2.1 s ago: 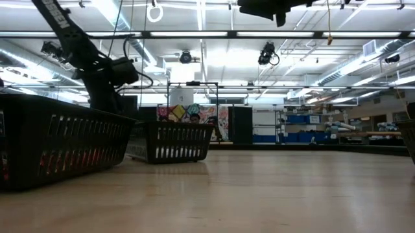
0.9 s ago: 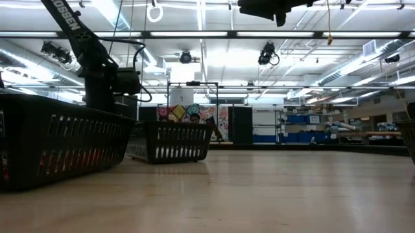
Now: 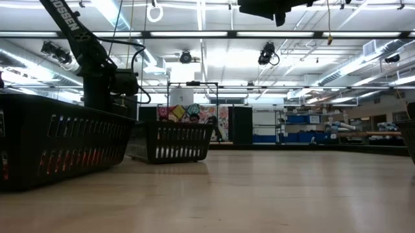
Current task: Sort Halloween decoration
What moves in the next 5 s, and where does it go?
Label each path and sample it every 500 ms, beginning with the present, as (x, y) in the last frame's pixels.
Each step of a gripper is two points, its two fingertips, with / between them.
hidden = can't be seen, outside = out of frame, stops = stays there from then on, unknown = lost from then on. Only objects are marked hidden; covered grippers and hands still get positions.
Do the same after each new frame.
robot's left gripper: (95, 148)/(100, 150) (98, 149)/(98, 149) (105, 141)/(105, 141) (138, 105)/(138, 105) (148, 107)/(146, 99) (114, 129)/(117, 130) (77, 136)/(84, 141) (76, 145)/(84, 150) (77, 141)/(81, 147) (65, 140)/(61, 144) (68, 143)/(55, 149)
robot's right gripper: (238, 3)/(240, 10) (238, 3)/(240, 10) (238, 3)/(240, 10) (238, 8)/(241, 14) (239, 10)/(241, 16) (239, 12)/(241, 18) (237, 1)/(239, 8) outside/(239, 0) stops

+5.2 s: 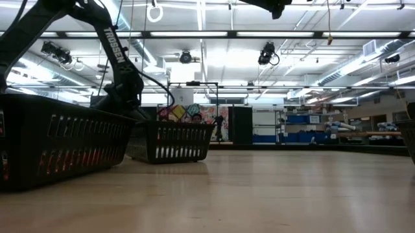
robot's left gripper: (70, 147)/(59, 150) (66, 149)/(66, 149) (72, 141)/(72, 141) (113, 109)/(113, 109) (146, 69)/(146, 69) (154, 82)/(154, 82) (136, 44)/(136, 44) (135, 73)/(135, 73) (132, 76)/(132, 76) stops
robot's right gripper: outside outside outside outside/(239, 3) (247, 13)/(249, 17) (242, 30)/(245, 34) (288, 95)/(291, 100) (388, 120)/(405, 130) outside outside outside

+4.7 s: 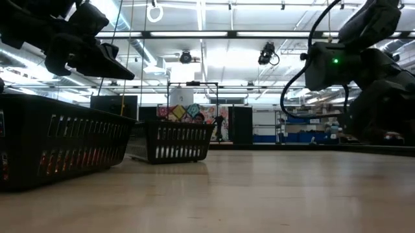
small white decoration: hidden hidden hidden (259, 156) (242, 155) (242, 155) (242, 152) (231, 151) (216, 154) (207, 156) (206, 157)
robot's right gripper: outside outside outside (323, 141)/(323, 142) (237, 131)/(245, 133) (230, 167)/(241, 163) (243, 166)/(248, 164) (244, 153)/(246, 153) (213, 97)/(213, 97) (222, 137)/(228, 140) (199, 159)/(208, 157)

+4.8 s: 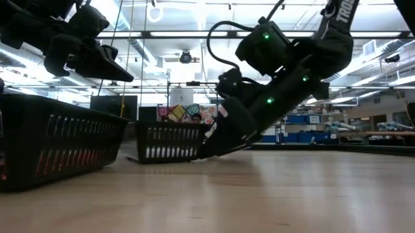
small white decoration: (206, 157) hidden (226, 153) (216, 121) (171, 90) (183, 99) (204, 113) hidden hidden hidden hidden
robot's right gripper: (199, 158)/(210, 158) (202, 160)/(208, 159) (210, 157)/(213, 156) (211, 117)/(214, 118) (156, 85)/(161, 91) (173, 88)/(181, 92) (201, 112)/(210, 116) (194, 118)/(203, 121) (189, 123)/(198, 127) (190, 125)/(200, 129) (185, 136)/(197, 139)

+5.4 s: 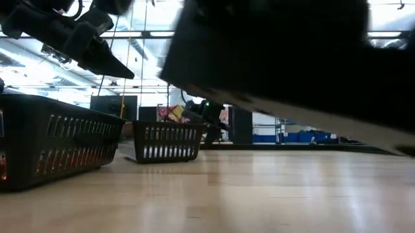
robot's left gripper: (133, 77)/(133, 75) (131, 98)/(133, 98) (134, 130)/(137, 132) (123, 144)/(132, 146) (120, 149)/(127, 151) (121, 149)/(126, 150) (129, 136)/(133, 136) (149, 114)/(151, 113) (153, 136)/(158, 135) (154, 153)/(159, 153) (151, 154)/(154, 154)
robot's right gripper: (191, 144)/(203, 147) (195, 110)/(203, 112) (202, 100)/(210, 102) (210, 80)/(218, 86) (209, 80)/(218, 86) (209, 80)/(218, 86) (214, 79)/(222, 85) (235, 66)/(243, 72) (234, 66)/(241, 72) (231, 61)/(239, 67) (231, 61)/(239, 67)

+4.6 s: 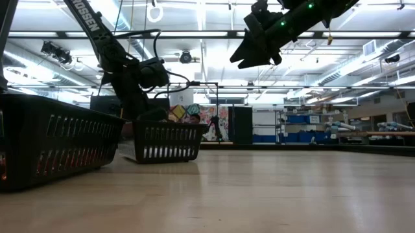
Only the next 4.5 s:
shiny orange decoration: hidden hidden hidden (137, 87) (90, 28) hidden hidden hidden hidden hidden
robot's left gripper: (153, 153)/(159, 153) (152, 153)/(154, 153) (154, 140)/(156, 140) (141, 95)/(142, 89) (104, 40)/(92, 25) (92, 76)/(68, 54) (119, 63)/(97, 51) (152, 5)/(151, 0) (145, 48)/(150, 36) (138, 102)/(151, 90)
robot's right gripper: (231, 61)/(239, 67) (231, 61)/(239, 67) (231, 62)/(239, 68) (233, 66)/(241, 71) (233, 65)/(241, 70) (232, 63)/(240, 69) (249, 50)/(256, 55) (239, 39)/(245, 49) (206, 20)/(212, 34) (225, 49)/(232, 59)

